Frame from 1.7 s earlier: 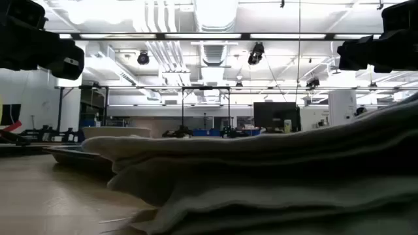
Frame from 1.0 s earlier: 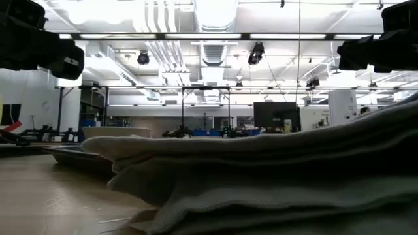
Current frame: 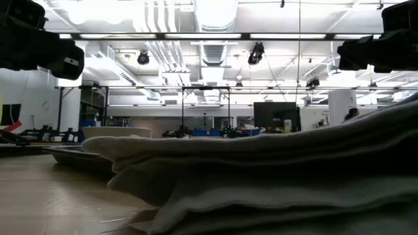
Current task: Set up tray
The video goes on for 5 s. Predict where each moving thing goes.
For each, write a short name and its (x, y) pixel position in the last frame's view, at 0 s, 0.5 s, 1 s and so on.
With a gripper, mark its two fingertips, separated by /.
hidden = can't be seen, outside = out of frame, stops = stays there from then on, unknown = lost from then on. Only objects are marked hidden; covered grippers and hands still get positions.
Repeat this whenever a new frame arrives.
robot's left gripper: (67, 48)/(56, 43) (67, 48)/(56, 43) (67, 48)/(56, 43) (67, 48)/(56, 43) (67, 48)/(56, 43) (67, 48)/(56, 43) (67, 47)/(56, 42) (69, 28)/(58, 22) outside outside outside

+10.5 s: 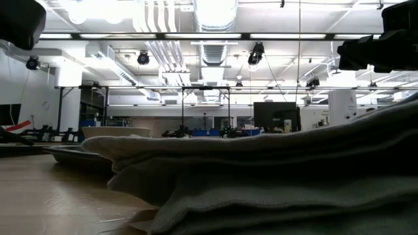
yellow mug: hidden (3, 84) (46, 98) (85, 117) (83, 129) stops
robot's left gripper: outside outside (60, 97)/(60, 97) (87, 122)/(87, 122) (82, 134)/(82, 134) (85, 132)/(85, 132) (75, 133)/(75, 132) (83, 122)/(83, 121) (93, 95)/(93, 94) (114, 62)/(114, 60) (102, 45)/(102, 42)

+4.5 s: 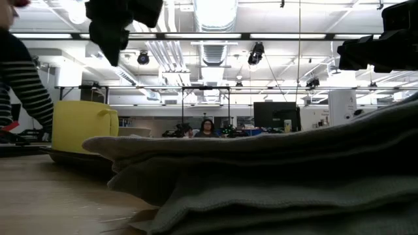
robot's left gripper: (114, 62)/(114, 60) (102, 45)/(102, 42) (82, 29)/(73, 13) outside outside outside (47, 1)/outside (37, 6)/outside (36, 33)/outside (36, 36)/outside (36, 36)/outside
robot's right gripper: (343, 51)/(338, 52) (343, 51)/(338, 52) (343, 51)/(338, 51) (343, 51)/(338, 52) (343, 51)/(338, 52) (343, 51)/(338, 52) (343, 51)/(338, 51) (343, 51)/(338, 52) (343, 51)/(338, 52) (343, 36)/(337, 39) (344, 21)/(338, 26)

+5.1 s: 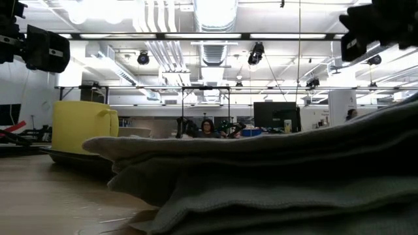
white plate: hidden hidden hidden hidden hidden hidden hidden hidden hidden (372, 68) (314, 92)
robot's left gripper: (36, 36)/outside (16, 31)/outside outside stops
robot's right gripper: (344, 14)/(339, 19) (323, 11)/(319, 17) (326, 49)/(322, 54) (352, 79)/(348, 83) (366, 114)/(361, 118) (385, 132)/(370, 142) (400, 144)/(386, 154) (412, 162)/(402, 168) (412, 152)/(412, 152) (350, 119)/(350, 119) (285, 117)/(285, 117)

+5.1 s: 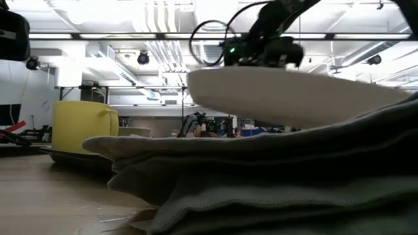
white plate: (299, 99) (239, 134) (214, 138) (202, 141) (195, 141) (189, 137) (178, 139) (171, 148) (171, 148) stops
robot's right gripper: (275, 122)/(275, 122) (244, 139)/(244, 139) (221, 145)/(221, 145) (212, 149)/(212, 149) (202, 149)/(202, 149) (200, 150)/(200, 150) (185, 149)/(185, 149) (180, 148)/(180, 148) (180, 148)/(180, 148) (179, 146)/(180, 149) (179, 133)/(180, 136)

